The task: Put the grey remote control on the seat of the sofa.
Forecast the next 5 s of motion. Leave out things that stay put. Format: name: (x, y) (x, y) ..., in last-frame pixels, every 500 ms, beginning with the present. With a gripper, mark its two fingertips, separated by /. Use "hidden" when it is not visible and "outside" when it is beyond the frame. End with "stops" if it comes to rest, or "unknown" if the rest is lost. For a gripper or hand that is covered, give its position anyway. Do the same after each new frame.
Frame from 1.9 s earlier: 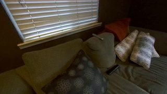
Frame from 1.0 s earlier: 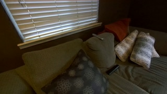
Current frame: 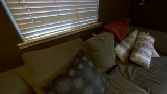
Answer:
gripper: (146, 4)/(140, 9) (141, 7)/(137, 11) (137, 9)/(133, 13) (126, 14)/(122, 15) (118, 14)/(113, 16) (115, 16)/(110, 18) (112, 18)/(108, 20) (107, 22)/(103, 24) (105, 24)/(101, 26) (103, 28)/(99, 29) (103, 32)/(99, 33)

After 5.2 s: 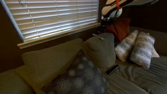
grey remote control: (98, 37) (98, 37) (98, 37) (98, 37) (97, 35) (98, 33) (101, 32) (105, 34) (111, 39) (116, 44) (118, 47)
gripper: (103, 32)/(98, 34) (102, 34)/(98, 36) (101, 35)/(97, 38) (100, 37)/(98, 39) (100, 36)/(97, 37) (101, 33)/(98, 33) (104, 33)/(101, 33) (107, 35)/(104, 35) (115, 41)/(111, 41) (117, 43)/(113, 43) (121, 48)/(117, 48)

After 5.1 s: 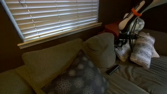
grey remote control: (118, 47) (124, 57) (125, 62) (126, 65) (126, 67) (125, 70) (124, 73) stops
gripper: (122, 50)/(118, 50) (127, 60)/(122, 60) (128, 65)/(123, 64) (129, 67)/(125, 66) (129, 69)/(123, 67) (130, 67)/(122, 65) (129, 64)/(122, 63) (131, 61)/(123, 62) (135, 56)/(129, 59) (140, 54)/(132, 57) (143, 52)/(136, 55)

